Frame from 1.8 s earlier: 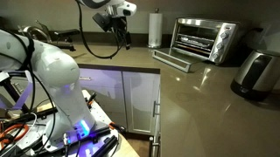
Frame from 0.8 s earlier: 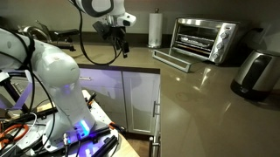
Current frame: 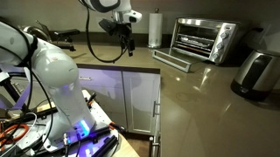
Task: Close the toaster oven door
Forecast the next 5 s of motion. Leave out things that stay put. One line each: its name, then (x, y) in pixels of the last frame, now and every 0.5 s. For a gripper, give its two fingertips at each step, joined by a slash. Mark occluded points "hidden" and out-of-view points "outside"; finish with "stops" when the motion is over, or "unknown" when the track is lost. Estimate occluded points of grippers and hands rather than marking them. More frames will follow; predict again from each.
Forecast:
gripper: (130, 56)/(124, 49) (137, 60)/(132, 56) (142, 61)/(139, 59) (150, 61)/(150, 61) (160, 61)/(160, 61) (168, 61)/(168, 61) (170, 60)/(170, 60) (168, 60)/(168, 60) (164, 59)/(164, 59) (167, 58)/(167, 58) (168, 58)/(167, 58)

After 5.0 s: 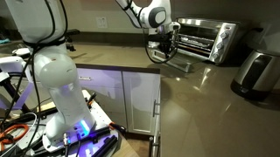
toaster oven glass door: (179, 57) (179, 57) (179, 57) (180, 56) (181, 53) (182, 51) (182, 49) (183, 48) (184, 47) (185, 45) (187, 44)
gripper: (168, 58)/(167, 58) (167, 61)/(167, 61) (174, 62)/(174, 62) (176, 60)/(175, 60) (177, 56)/(177, 56) (181, 52)/(181, 52) (182, 50)/(182, 50) (183, 48)/(183, 48) (186, 47)/(186, 47) (192, 43)/(192, 43) (196, 39)/(196, 39)

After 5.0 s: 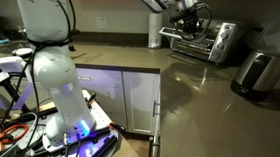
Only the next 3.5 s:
toaster oven glass door: (187, 44) (188, 43) (189, 42) (191, 42) (192, 41) (193, 41) stops
gripper: (196, 39)/(196, 39) (200, 34)/(200, 34) (202, 34)/(201, 34) (208, 27)/(208, 27) (208, 25)/(208, 25) (212, 19)/(212, 19) (214, 12)/(214, 12) (199, 18)/(199, 18)

